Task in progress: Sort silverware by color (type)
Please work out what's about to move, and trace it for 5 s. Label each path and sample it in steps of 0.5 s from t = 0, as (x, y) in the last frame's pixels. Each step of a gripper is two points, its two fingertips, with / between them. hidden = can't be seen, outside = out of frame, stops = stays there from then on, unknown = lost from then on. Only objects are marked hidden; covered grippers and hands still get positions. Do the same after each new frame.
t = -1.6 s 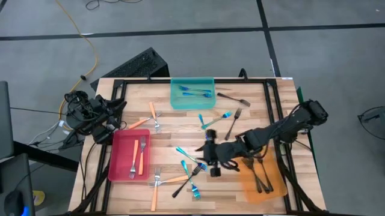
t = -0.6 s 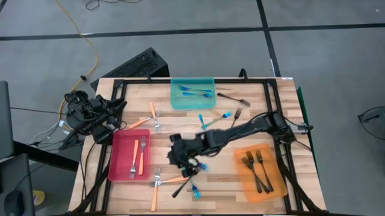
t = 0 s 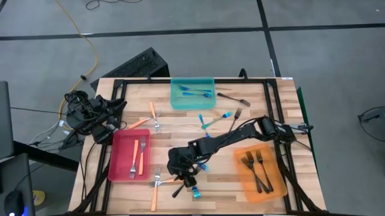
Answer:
orange-handled fork: (169, 181) (169, 181) (169, 181) (169, 182) (169, 182) (169, 180) (174, 170) (178, 160) (188, 143) (196, 131) (190, 124)
orange-handled fork: (155, 190) (155, 190) (155, 190) (155, 190) (155, 190) (156, 188) (157, 181) (159, 173) (168, 152) (175, 143) (174, 144)
iridescent blue fork: (192, 159) (192, 159) (192, 159) (192, 159) (192, 159) (192, 159) (192, 158) (192, 158) (198, 145) (206, 134) (208, 131)
robot's left gripper: (124, 99)/(126, 102) (124, 99)/(126, 102) (124, 99)/(126, 102) (124, 99)/(126, 102) (124, 99)/(126, 102) (125, 100)/(127, 103) (127, 102)/(128, 105) (129, 106)/(130, 109) stops
robot's right gripper: (174, 180)/(172, 175) (174, 179)/(172, 176) (169, 172)/(169, 171) (167, 179)/(165, 174) (168, 187)/(165, 180) (169, 187)/(167, 181) (171, 177)/(171, 172) (175, 162)/(175, 160) (184, 145)/(184, 143) (199, 128)/(199, 126) (193, 125)/(194, 123)

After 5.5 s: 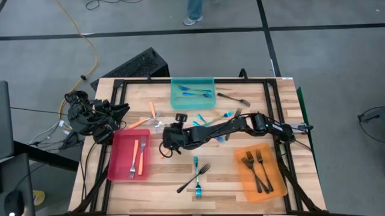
orange-handled fork: (171, 131) (151, 145) (147, 146) (141, 147) (138, 148) (139, 152) (140, 154) (142, 154) (145, 155) stops
robot's right gripper: (171, 126)/(171, 124) (146, 145)/(146, 143) (140, 151)/(138, 149) (130, 151)/(129, 149) (132, 152)/(130, 150) (136, 154)/(135, 153) (139, 155)/(138, 153) (140, 155)/(137, 153) (138, 152)/(136, 150) (134, 147)/(133, 144) (148, 127)/(148, 123)

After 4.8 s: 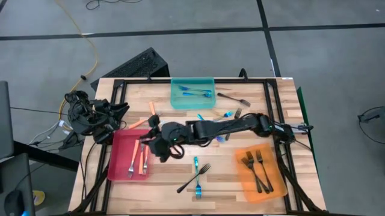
iridescent blue fork: (209, 125) (209, 125) (209, 125) (209, 125) (209, 125) (209, 125) (209, 125) (209, 126) (208, 125) (200, 130) (186, 133)
robot's right gripper: (141, 141)/(140, 137) (173, 107)/(172, 102) (230, 89)/(231, 84) (244, 104)/(246, 100) (218, 118)/(219, 114) (208, 124)/(211, 118) (209, 129)/(213, 123) (213, 128)/(213, 127) (212, 127)/(212, 127) (203, 130)/(203, 130) (189, 135)/(189, 135)

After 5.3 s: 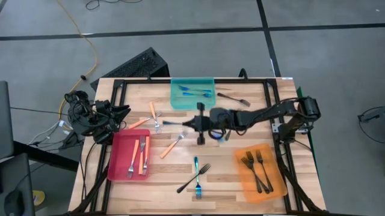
iridescent blue fork: (179, 124) (179, 98) (182, 91) (181, 88) (188, 91) (192, 94) (192, 94) (192, 94) (193, 93) (196, 92) (197, 91)
robot's right gripper: (182, 124)/(182, 124) (181, 99)/(181, 99) (185, 92)/(185, 92) (184, 90)/(184, 89) (197, 93)/(197, 93) (193, 96)/(193, 95) (191, 95)/(191, 95) (192, 96)/(192, 96) (193, 94)/(193, 94) (199, 93)/(199, 92) (199, 93)/(200, 92)

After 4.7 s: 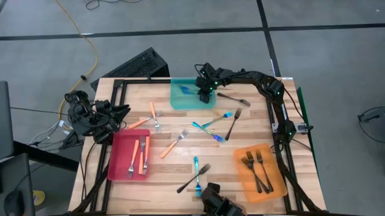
robot's right gripper: (199, 93)/(199, 92) (199, 93)/(200, 92) (200, 95)/(201, 92) (200, 91)/(201, 87) (209, 82)/(209, 77) (234, 88)/(236, 83) (240, 109)/(242, 105) (240, 101)/(243, 97) (241, 107)/(243, 101) (238, 101)/(241, 95) (239, 104)/(242, 98)

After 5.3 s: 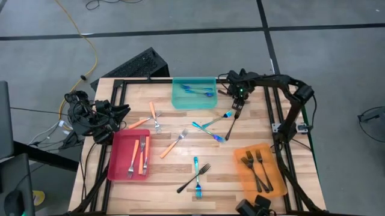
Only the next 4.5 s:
black fork: (234, 97) (233, 98) (233, 100) (233, 101) (233, 101) (233, 101) (233, 101) (234, 95) (242, 93) (238, 98)
robot's right gripper: (239, 103)/(241, 98) (241, 100)/(241, 99) (240, 102)/(240, 102) (236, 96)/(236, 94) (234, 104)/(236, 96) (234, 105)/(235, 98) (235, 103)/(235, 102) (237, 97)/(238, 97) (243, 94)/(243, 94) (238, 101)/(238, 100)

